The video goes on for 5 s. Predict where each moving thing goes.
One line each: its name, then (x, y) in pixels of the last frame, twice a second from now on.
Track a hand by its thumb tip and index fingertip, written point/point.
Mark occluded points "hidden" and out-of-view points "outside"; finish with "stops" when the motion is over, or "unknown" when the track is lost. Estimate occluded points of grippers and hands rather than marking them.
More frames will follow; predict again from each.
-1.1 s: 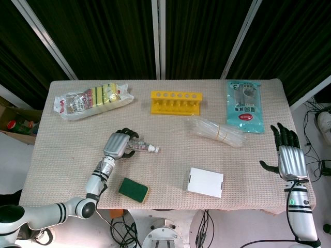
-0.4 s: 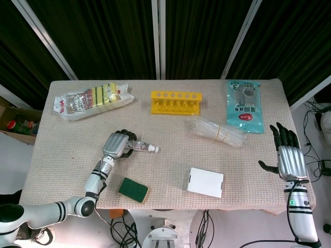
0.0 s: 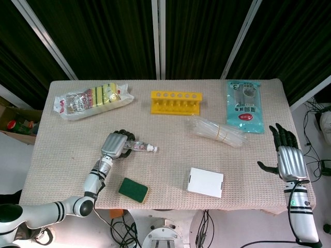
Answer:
floral toothpaste tube with white cap: (136, 146) (137, 145) (137, 141) (145, 140) (160, 141) (169, 140) (171, 139) (171, 139) (170, 139) (168, 139) (161, 137)
left robot hand: (130, 150)/(134, 140) (132, 149)/(134, 140) (132, 145)/(132, 138) (142, 145)/(142, 137) (156, 147)/(156, 138) (165, 146)/(165, 137) (168, 145)/(167, 136) (168, 146)/(167, 136) (166, 145)/(166, 136) (167, 145)/(166, 136) (160, 143)/(159, 134)
right robot hand: (258, 162)/(269, 126) (257, 161)/(269, 125) (257, 161)/(269, 126) (251, 157)/(264, 120) (231, 146)/(245, 108) (199, 129)/(208, 93) (184, 127)/(192, 95) (173, 134)/(178, 102) (167, 137)/(171, 104) (162, 136)/(168, 104) (172, 129)/(178, 94)

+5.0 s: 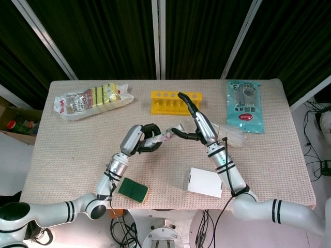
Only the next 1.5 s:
floral toothpaste tube with white cap: (161, 137) (148, 144) (145, 153) (145, 153)
left robot hand: (160, 143)/(159, 134) (146, 146)/(146, 128) (131, 151)/(128, 117) (112, 150)/(104, 117)
right robot hand: (172, 129)/(178, 94) (207, 120)/(218, 85) (222, 128)/(238, 96) (236, 137)/(255, 106)

